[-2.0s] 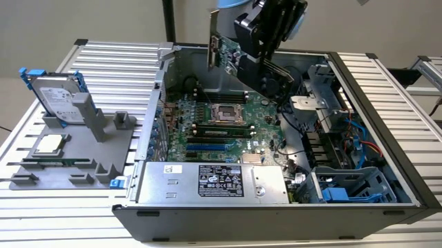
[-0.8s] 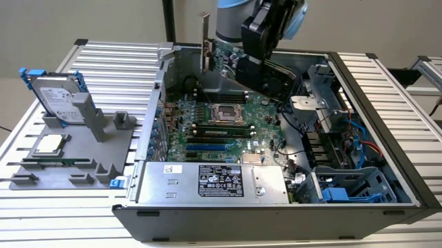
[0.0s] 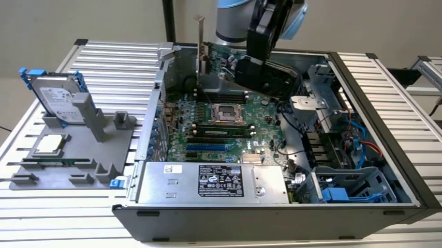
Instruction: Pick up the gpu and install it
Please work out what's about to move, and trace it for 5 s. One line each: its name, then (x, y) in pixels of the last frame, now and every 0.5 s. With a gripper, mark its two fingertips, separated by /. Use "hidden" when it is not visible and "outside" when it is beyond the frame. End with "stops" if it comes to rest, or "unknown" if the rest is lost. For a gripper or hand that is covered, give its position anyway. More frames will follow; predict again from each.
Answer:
graphics card: (247, 68) (246, 68) (245, 69) (244, 70) (243, 71) (243, 72) (243, 73) (242, 78) (242, 81) (242, 85) (241, 88)
gripper: (258, 69)/(258, 69) (258, 70)/(258, 70) (258, 70)/(258, 70) (258, 70)/(258, 70) (258, 70)/(258, 70) (258, 71)/(258, 71) (258, 72)/(258, 72) (257, 76)/(257, 76) (256, 81)/(256, 81) (255, 84)/(255, 84) (254, 87)/(254, 87)

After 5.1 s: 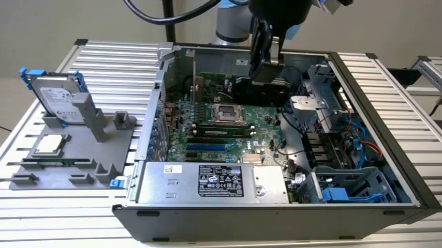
graphics card: (241, 89) (241, 92) (240, 94) (240, 97) (240, 100) (239, 102) (239, 105) (238, 108) (237, 110) (237, 112) (236, 114)
gripper: (254, 87)/(254, 87) (254, 90)/(254, 90) (254, 93)/(254, 93) (254, 96)/(254, 96) (253, 99)/(253, 99) (253, 101)/(253, 101) (252, 104)/(252, 104) (251, 106)/(251, 106) (251, 109)/(251, 109) (250, 111)/(250, 111) (250, 114)/(250, 114)

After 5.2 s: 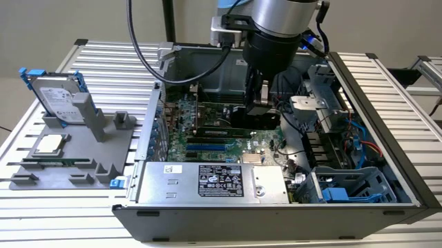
graphics card: (236, 114) (236, 116) (236, 116) (236, 116) (236, 117) (236, 119) (236, 121) (236, 122) (235, 122) stops
gripper: (250, 114)/(250, 114) (249, 116)/(249, 116) (249, 116)/(249, 116) (249, 117)/(249, 117) (249, 117)/(249, 117) (249, 119)/(249, 119) (248, 121)/(248, 121) (248, 121)/(248, 121) (248, 121)/(248, 121) (247, 122)/(247, 122) (244, 124)/(244, 124)

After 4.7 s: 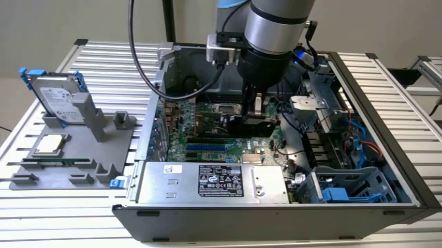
graphics card: (233, 123) (231, 125) (228, 126) (226, 127) (221, 129) (218, 130) (214, 130) (211, 130) (208, 130) stops
gripper: (246, 123)/(246, 123) (243, 124)/(243, 124) (241, 126)/(241, 126) (238, 127)/(238, 127) (234, 128)/(234, 128) (230, 129)/(230, 129) (227, 129)/(227, 129) (223, 129)/(223, 129) (220, 129)/(220, 129) stops

